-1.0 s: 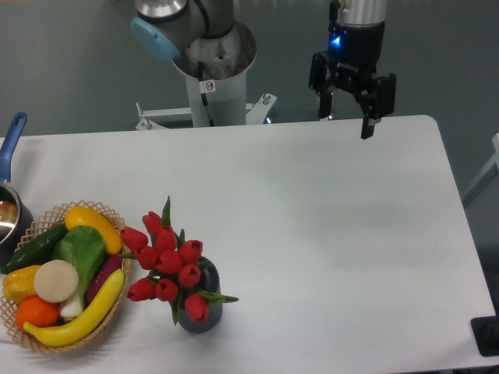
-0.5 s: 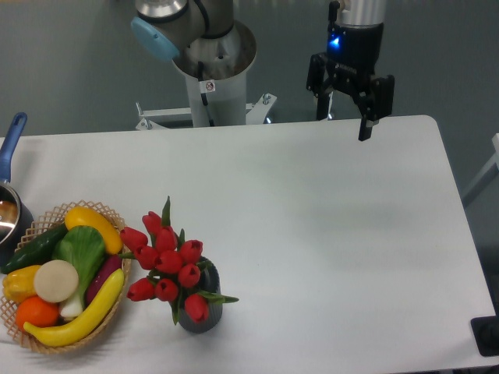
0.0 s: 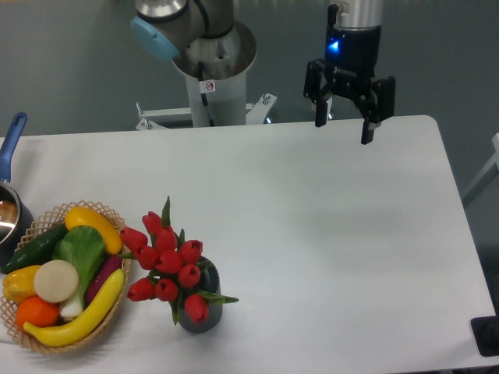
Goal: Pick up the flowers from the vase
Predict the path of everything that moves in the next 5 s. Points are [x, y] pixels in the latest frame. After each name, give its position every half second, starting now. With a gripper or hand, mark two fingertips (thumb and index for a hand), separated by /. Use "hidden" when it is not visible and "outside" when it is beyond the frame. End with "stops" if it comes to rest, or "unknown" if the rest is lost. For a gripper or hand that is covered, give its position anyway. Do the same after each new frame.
human hand: outside outside outside outside outside outside [189, 370]/[227, 330] [186, 359]/[225, 323] outside outside outside
gripper: [366, 140]/[322, 125] [358, 145]/[313, 131] [344, 156]/[295, 142] [306, 191]/[264, 172] [269, 215]/[228, 188] [245, 241]/[207, 209] [232, 260]/[196, 226] [216, 272]/[183, 236] [210, 256]/[178, 222] [213, 268]/[180, 232] [205, 273]/[173, 236]

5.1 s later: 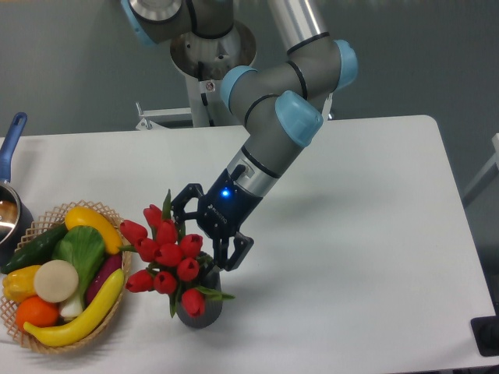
red tulip bouquet: [171, 261] [171, 261] [169, 263] [166, 265] [167, 259] [171, 246] [175, 233] [182, 221] [192, 209] [219, 200] [255, 192]
gripper: [202, 275]/[170, 238] [198, 283]/[165, 246] [195, 283]/[165, 248] [186, 280]/[168, 259] [186, 279]/[171, 262] [189, 269]/[172, 252] [185, 253]/[167, 236] [196, 247]/[175, 230] [194, 238]/[171, 220] [206, 226]/[179, 208] [242, 227]/[214, 209]

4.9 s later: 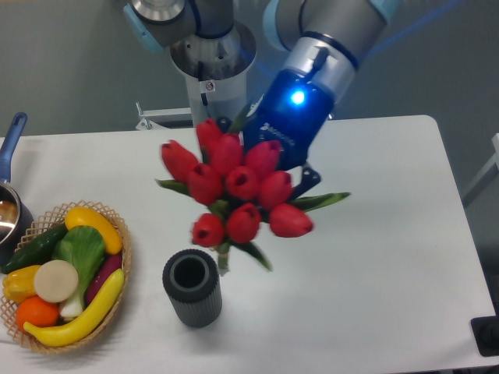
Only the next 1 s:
red tulip bouquet: [240, 192] [309, 192] [351, 192]
gripper: [230, 223]/[203, 205] [303, 226]/[273, 211] [344, 224]/[313, 210]

